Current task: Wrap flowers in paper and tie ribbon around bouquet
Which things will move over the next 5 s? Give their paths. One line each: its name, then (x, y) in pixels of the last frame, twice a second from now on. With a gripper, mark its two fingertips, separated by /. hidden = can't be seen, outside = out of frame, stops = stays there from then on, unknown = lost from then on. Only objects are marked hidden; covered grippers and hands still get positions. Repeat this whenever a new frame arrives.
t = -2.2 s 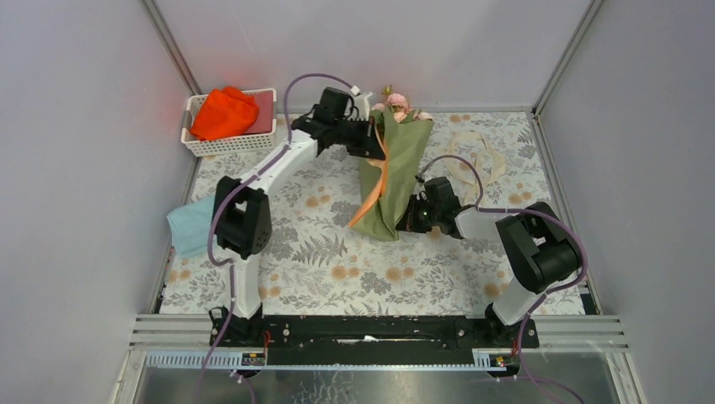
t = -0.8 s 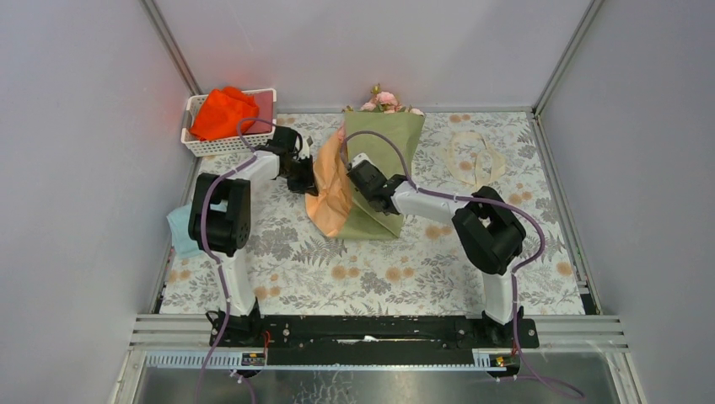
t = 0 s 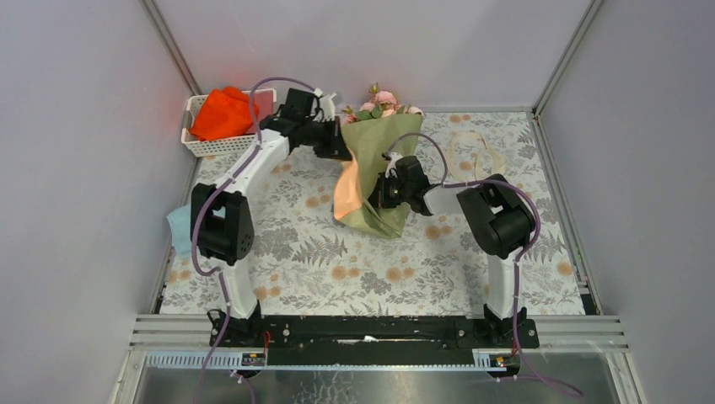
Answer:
cream ribbon: (475, 160) (475, 161) (475, 163) (478, 179) stops
robot's left gripper: (351, 157)/(351, 157) (384, 163)/(384, 163) (383, 176)/(383, 176) (385, 177)/(385, 177) (398, 176)/(398, 176) (394, 184)/(394, 184) (393, 184)/(393, 184) (393, 184)/(395, 184) (401, 169)/(419, 191) (354, 202)/(370, 227) (368, 214)/(375, 230)
robot's right gripper: (367, 204)/(367, 204) (369, 210)/(369, 210) (387, 212)/(389, 213) (402, 195)/(405, 196) (389, 202)/(389, 202) (405, 189)/(414, 191) (401, 147)/(411, 153) (399, 157)/(400, 158) stops

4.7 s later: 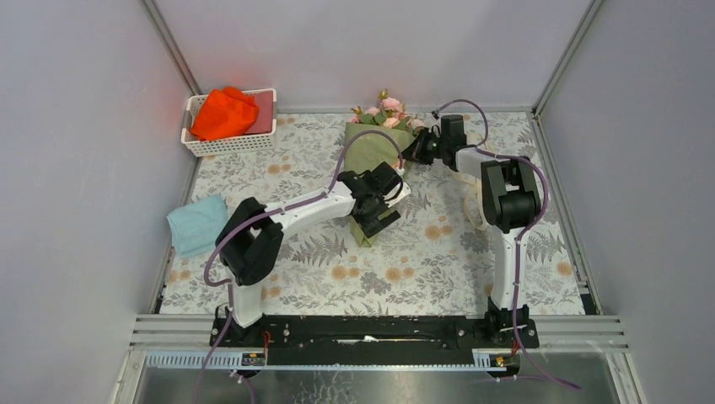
green and orange wrapping paper: (375, 174) (376, 173) (377, 171) (379, 171) (385, 179) (387, 180) (387, 178) (387, 177) (388, 182) (390, 190) (378, 181)
robot's left gripper: (351, 205)/(368, 229) (373, 225)/(375, 230) (371, 235)/(371, 235) (371, 235)/(371, 235) (384, 239)/(385, 256) (389, 204)/(393, 215) (392, 227)/(393, 247) (394, 229)/(394, 245) (392, 227)/(393, 250) (367, 185)/(381, 208) (357, 221)/(367, 249)
robot's right gripper: (400, 156)/(400, 156) (401, 156)/(401, 156) (400, 154)/(411, 159) (403, 166)/(406, 168) (410, 177)/(410, 177) (411, 176)/(411, 176) (410, 171)/(418, 174) (410, 157)/(420, 161) (409, 165)/(409, 165) (409, 172)/(409, 172) (402, 164)/(402, 164)

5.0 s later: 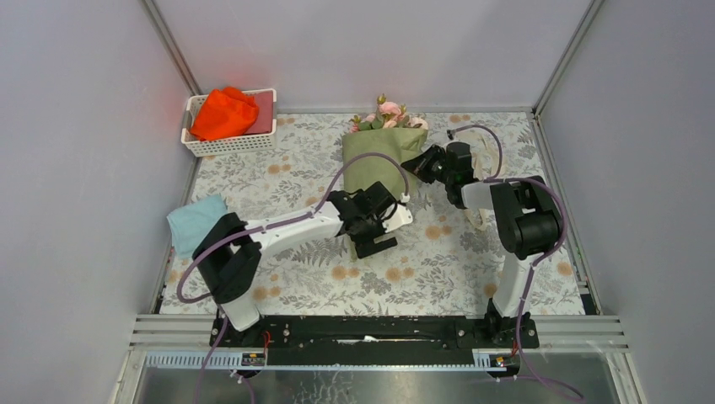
green and orange wrapping paper: (378, 181) (375, 175) (373, 170) (373, 169) (374, 167) (375, 167) (374, 168) (374, 169) (374, 171) (377, 165) (381, 158)
pink flowers: (388, 124) (389, 122) (390, 121) (394, 121) (400, 122) (400, 124) (402, 126) (403, 126) (403, 128) (405, 123) (407, 120)
robot's left gripper: (357, 221)/(367, 250) (346, 224)/(359, 251) (357, 217)/(373, 242) (353, 221)/(357, 226) (346, 205)/(346, 205) (349, 211)/(349, 211) (350, 213)/(350, 213) (349, 214)/(349, 214) (351, 219)/(351, 219) (353, 212)/(353, 212) (354, 200)/(354, 200)
robot's right gripper: (402, 164)/(402, 164) (397, 162)/(397, 162) (396, 160)/(396, 160) (396, 159)/(396, 159) (401, 154)/(411, 160) (413, 138)/(431, 143) (388, 181)/(403, 190) (386, 186)/(406, 202) (389, 185)/(400, 195) (394, 177)/(413, 188) (450, 148)/(471, 154)

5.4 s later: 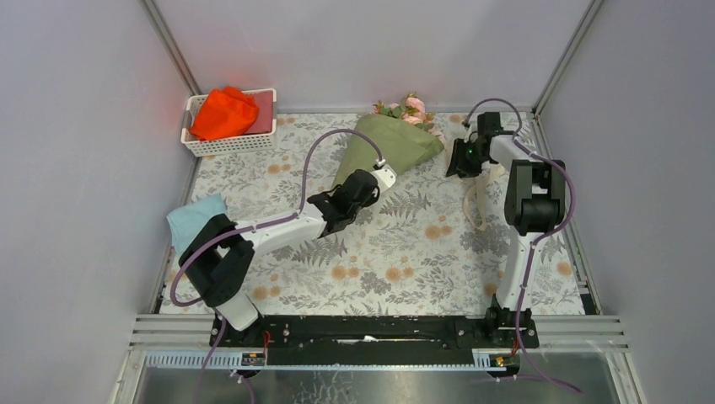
green and orange wrapping paper: (384, 153) (384, 151) (384, 152) (384, 156) (383, 160) (384, 160) (386, 158) (388, 157) (399, 147) stops
pink flowers: (408, 118) (408, 118) (408, 118) (406, 118) (404, 121) (405, 118) (407, 115) (409, 111) (419, 102) stops
cream ribbon: (478, 184) (412, 233) (386, 250) (382, 252) (382, 252) (385, 252) (388, 251) (392, 245) (395, 216) (402, 227) (405, 232)
robot's left gripper: (351, 191)/(351, 191) (348, 184)/(348, 184) (349, 187)/(349, 187) (358, 200)/(358, 200) (359, 207)/(359, 207) (364, 209)/(374, 239) (361, 250)/(361, 279) (356, 260)/(356, 260) (398, 145)/(398, 145) (416, 142)/(416, 142) (346, 265)/(346, 265)
robot's right gripper: (447, 175)/(455, 177) (374, 247)/(375, 247) (384, 201)/(398, 205) (382, 169)/(391, 189) (374, 172)/(377, 179) (379, 174)/(379, 174) (380, 170)/(380, 170) (384, 165)/(384, 165) (391, 156)/(391, 156) (393, 153)/(393, 153) (394, 150)/(394, 150)

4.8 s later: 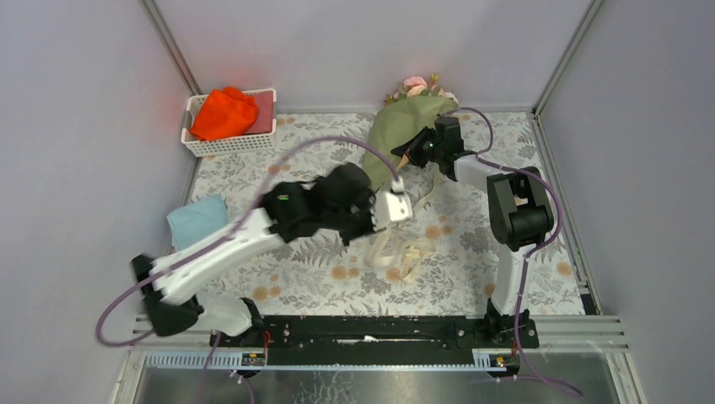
green and orange wrapping paper: (401, 143) (399, 146) (390, 163) (375, 199) (369, 220) (371, 221) (371, 221) (369, 220) (364, 219) stops
pink flowers: (419, 99) (417, 99) (400, 109) (372, 131) (358, 145) stops
cream ribbon: (407, 234) (401, 228) (397, 222) (394, 223) (393, 225) (395, 224) (404, 223) (409, 219) (383, 216) (360, 214) (359, 213)
robot's left gripper: (373, 230)/(373, 230) (319, 238)/(319, 238) (327, 150)/(327, 150) (336, 164)/(336, 164) (368, 211)/(368, 211) (368, 212)/(368, 212) (367, 212)/(367, 212) (366, 211)/(366, 211) (363, 209)/(363, 209) (358, 204)/(358, 204) (345, 189)/(345, 189)
robot's right gripper: (394, 152)/(394, 152) (395, 149)/(395, 149) (388, 168)/(388, 168) (369, 212)/(369, 212) (374, 218)/(383, 221) (427, 172)/(451, 179) (438, 190)/(438, 190) (506, 92)/(506, 92) (350, 167)/(350, 167) (352, 225)/(352, 225) (359, 194)/(359, 194)

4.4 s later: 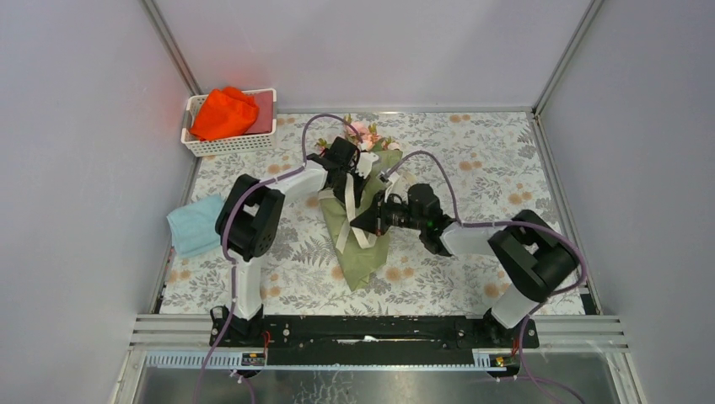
cream ribbon: (360, 214) (359, 213) (359, 211) (353, 204) (351, 202) (352, 203) (355, 203) (359, 203) (363, 203) stops
robot's left gripper: (358, 205)/(358, 205) (342, 184)/(342, 184) (371, 215)/(371, 215) (356, 177)/(356, 177) (359, 175)/(359, 175) (347, 157)/(360, 181) (345, 197)/(346, 222) (347, 195)/(346, 217) (333, 187)/(335, 199) (345, 203)/(344, 219) (340, 208)/(340, 210)
robot's right gripper: (350, 222)/(350, 222) (362, 204)/(362, 204) (337, 182)/(337, 182) (359, 181)/(367, 179) (354, 196)/(363, 187) (360, 185)/(360, 185) (370, 193)/(370, 193) (376, 187)/(376, 187) (381, 184)/(381, 184) (382, 187)/(382, 187) (383, 189)/(383, 189)

